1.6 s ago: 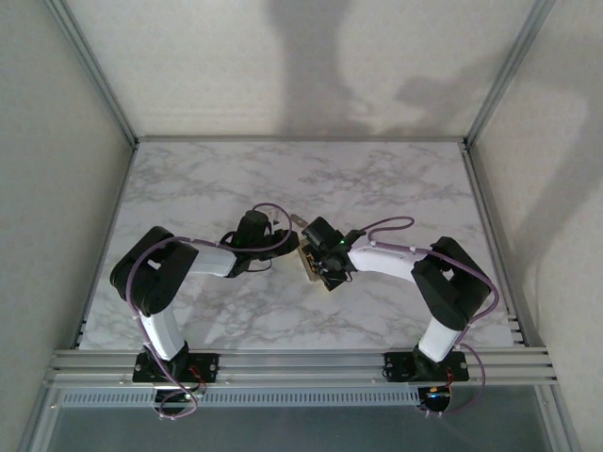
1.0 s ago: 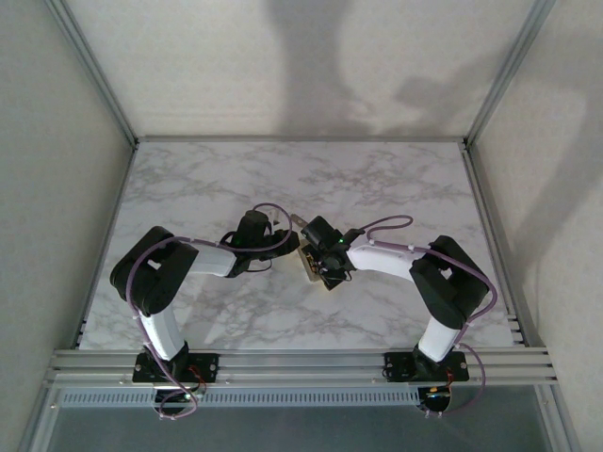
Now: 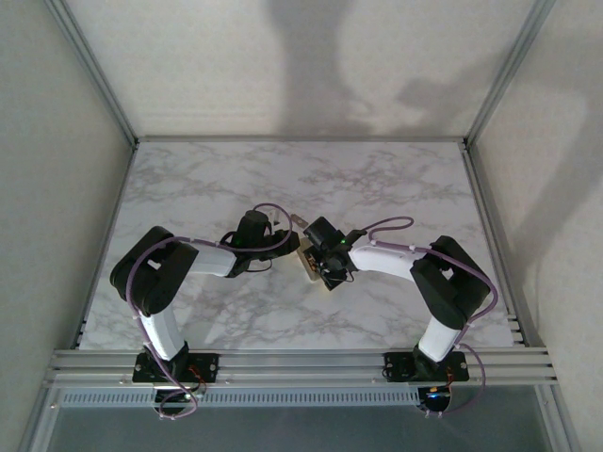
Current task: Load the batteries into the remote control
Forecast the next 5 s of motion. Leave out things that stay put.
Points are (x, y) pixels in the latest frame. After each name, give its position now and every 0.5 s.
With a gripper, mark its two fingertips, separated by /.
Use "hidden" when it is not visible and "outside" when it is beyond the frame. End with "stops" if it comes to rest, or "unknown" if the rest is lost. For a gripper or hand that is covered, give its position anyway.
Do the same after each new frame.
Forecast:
robot's left gripper: (294, 242)/(299, 240) (289, 237)/(296, 235) (276, 233)/(289, 229) (256, 231)/(278, 223) (248, 234)/(271, 225) (246, 236)/(270, 226) (242, 235)/(267, 225) (230, 235)/(257, 223) stops
robot's right gripper: (313, 259)/(326, 280) (313, 251)/(333, 270) (317, 248)/(336, 255) (312, 256)/(328, 259) (312, 257)/(327, 259) (314, 257)/(329, 259) (314, 253)/(332, 254) (300, 224)/(314, 221) (291, 216)/(301, 212) stops

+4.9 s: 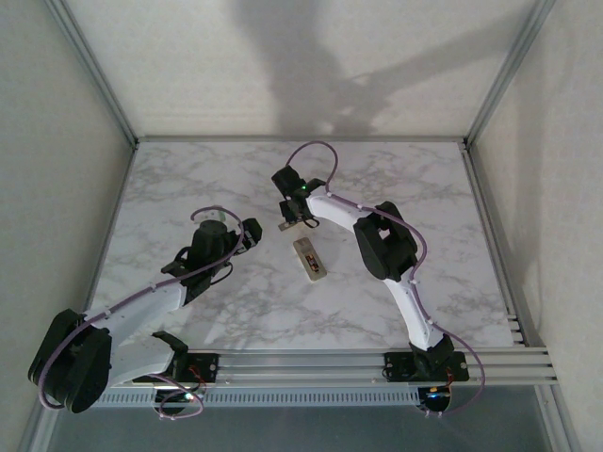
small beige battery cover: (287, 224) (288, 225) (290, 225) (291, 226) (299, 224) (301, 220) (300, 216) (299, 214) (298, 213) (299, 212) (298, 208)
robot's left gripper: (226, 236)/(253, 223) (226, 236)/(252, 223) (226, 236)/(253, 224) (226, 236)/(253, 224) (238, 235)/(261, 225) (273, 223)/(282, 218) (284, 216)/(291, 212) (289, 212)/(290, 212) (293, 212)/(293, 212) (294, 206)/(294, 206) (293, 204)/(293, 204)
robot's right gripper: (294, 214)/(301, 213) (297, 219)/(304, 217) (297, 223)/(303, 222) (299, 224)/(300, 224) (308, 218)/(309, 218) (309, 217)/(310, 216) (306, 212)/(308, 212) (305, 213)/(307, 213) (302, 214)/(324, 214) (315, 206)/(334, 217) (309, 195)/(317, 213)

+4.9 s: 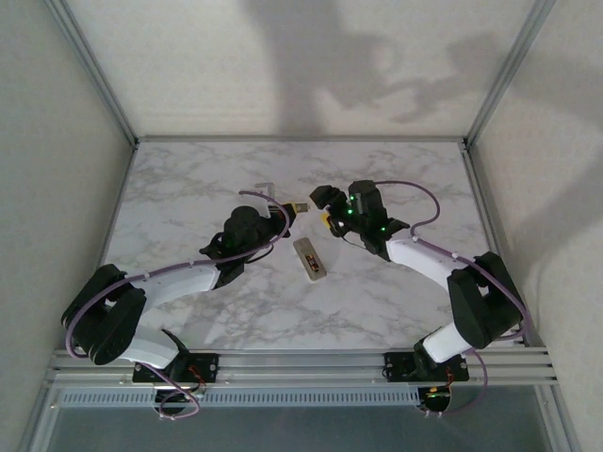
robot's left gripper: (293, 204)/(293, 204) (292, 204)/(292, 204) (292, 204)/(292, 204) (291, 206)/(291, 206) (287, 206)/(295, 207) (288, 207)/(294, 208) (275, 201)/(284, 200) (283, 211)/(289, 208) (286, 212)/(290, 211) (292, 211)/(292, 211) (290, 209)/(290, 209)
robot's right gripper: (312, 197)/(321, 215) (304, 197)/(308, 212) (302, 201)/(304, 213) (300, 203)/(302, 212) (300, 204)/(302, 210) (299, 206)/(301, 212) (300, 205)/(303, 210) (298, 200)/(301, 205) (296, 199)/(299, 203) (294, 196)/(300, 206) (298, 192)/(303, 204)

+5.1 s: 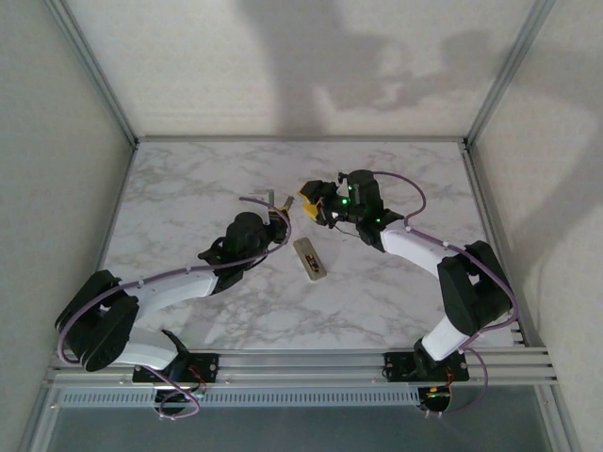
small beige battery cover: (286, 205) (286, 204) (288, 207) (289, 209) (287, 203) (282, 193) (278, 183) (275, 177) stops
robot's left gripper: (285, 209)/(285, 209) (284, 208)/(284, 208) (286, 210)/(286, 210) (287, 212)/(288, 212) (277, 212)/(294, 213) (265, 202)/(279, 197) (267, 191)/(273, 184) (267, 186)/(270, 180) (270, 186)/(272, 181) stops
robot's right gripper: (298, 193)/(303, 205) (293, 193)/(299, 207) (288, 195)/(293, 206) (289, 198)/(292, 205) (290, 200)/(294, 206) (284, 185)/(287, 189) (276, 168)/(277, 170) (274, 162)/(274, 164) (270, 164)/(270, 166) stops

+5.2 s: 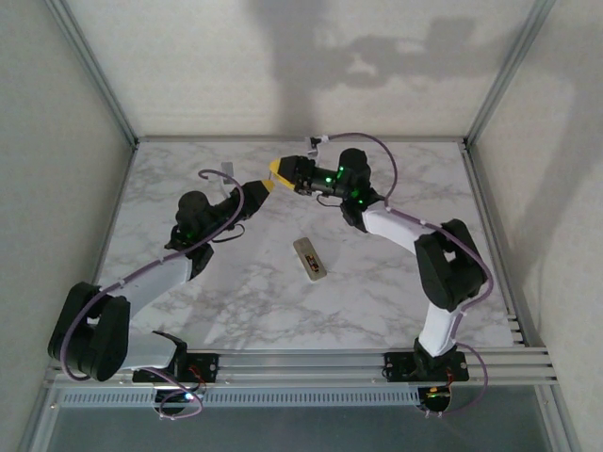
small beige battery cover: (269, 180) (264, 186) (264, 191) (264, 193) (269, 196) (275, 201) hidden hidden hidden hidden hidden
robot's left gripper: (270, 187)/(272, 184) (263, 196)/(267, 194) (261, 201)/(266, 198) (262, 201)/(267, 199) (263, 202)/(267, 200) (272, 208)/(278, 207) (310, 234)/(317, 236) (313, 249)/(320, 252) (314, 245)/(321, 248) (319, 244)/(326, 248) (319, 243)/(326, 247)
robot's right gripper: (271, 167)/(275, 174) (307, 218)/(322, 225) (313, 255)/(333, 259) (308, 275)/(334, 269) (326, 271)/(353, 262) (329, 245)/(355, 240) (352, 239)/(380, 243) (356, 238)/(378, 247) (336, 231)/(345, 241) (327, 229)/(332, 238) (326, 231)/(329, 237)

